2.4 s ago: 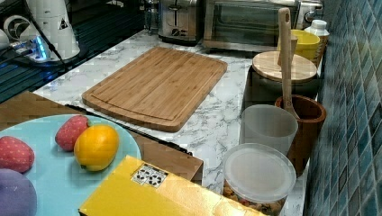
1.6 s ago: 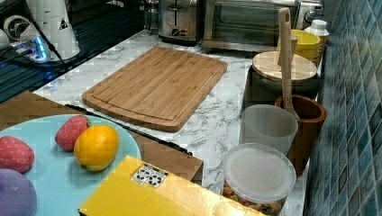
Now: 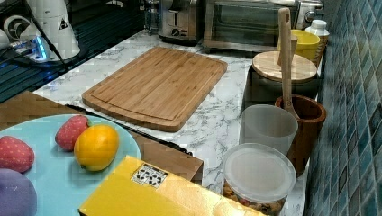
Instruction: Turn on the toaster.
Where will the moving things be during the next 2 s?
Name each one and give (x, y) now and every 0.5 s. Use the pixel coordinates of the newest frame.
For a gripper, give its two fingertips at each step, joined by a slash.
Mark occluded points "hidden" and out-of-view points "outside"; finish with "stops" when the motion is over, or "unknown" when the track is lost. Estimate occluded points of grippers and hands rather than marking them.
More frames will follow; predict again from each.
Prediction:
toaster lever: (174, 10) (174, 17) (174, 23) stops
black robot gripper: (174, 8)/(178, 9) (173, 15)/(177, 16) (173, 21)/(177, 22) stops

